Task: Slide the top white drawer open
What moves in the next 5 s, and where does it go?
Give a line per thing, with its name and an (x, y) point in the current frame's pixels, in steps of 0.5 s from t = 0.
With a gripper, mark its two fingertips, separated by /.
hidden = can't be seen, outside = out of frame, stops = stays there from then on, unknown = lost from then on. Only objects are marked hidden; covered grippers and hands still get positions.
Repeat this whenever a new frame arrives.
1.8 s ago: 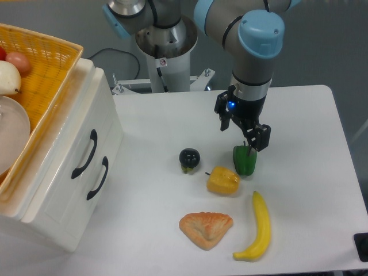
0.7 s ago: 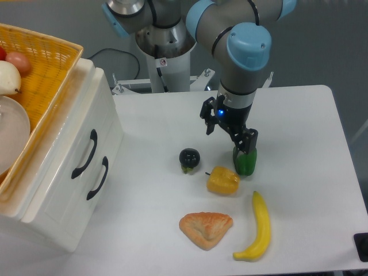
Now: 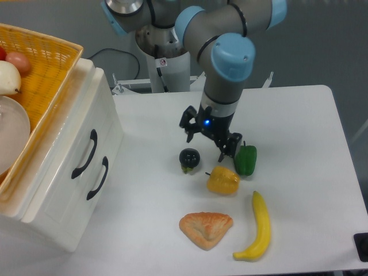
gripper: (219, 158)/(190, 141) (200, 165)/(169, 150) (176, 167)/(143, 155) (157, 162)/(123, 151) (145, 161)/(110, 151) (137, 160)/(103, 149) (137, 157)/(103, 146) (135, 158)/(101, 146) (129, 163)/(95, 150) (125, 163)/(92, 150) (124, 164)/(90, 151)

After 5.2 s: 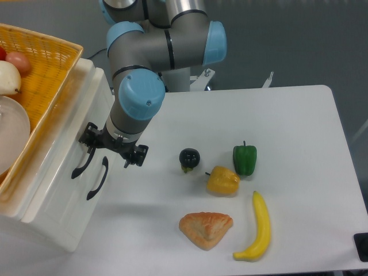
white drawer with black handle: (63, 150) (63, 150) (63, 150) (63, 150) (64, 150) (64, 150) (67, 151) (70, 152) (74, 153) (76, 154) (78, 155)
gripper: (123, 165)/(90, 151) (123, 165)/(90, 152) (123, 166)/(90, 153) (123, 166)/(90, 153) (123, 168)/(90, 155) (123, 169)/(90, 156) (126, 170)/(93, 157) (131, 172)/(98, 159) (140, 174)/(107, 161) (144, 176)/(111, 163) (147, 176)/(114, 163)

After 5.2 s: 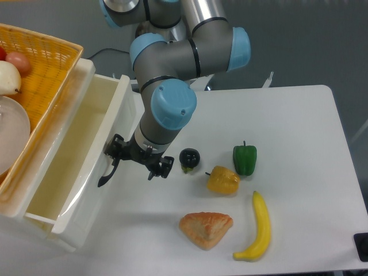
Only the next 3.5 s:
white drawer with black handle: (78, 155) (80, 156) (81, 156) (83, 157) (84, 157) (87, 158) stops
gripper: (148, 177)/(115, 164) (152, 177)/(118, 165) (153, 178)/(120, 165) (156, 178)/(123, 166) (159, 178)/(126, 166) (164, 178)/(131, 165) (170, 179)/(137, 165) (177, 180)/(144, 167)

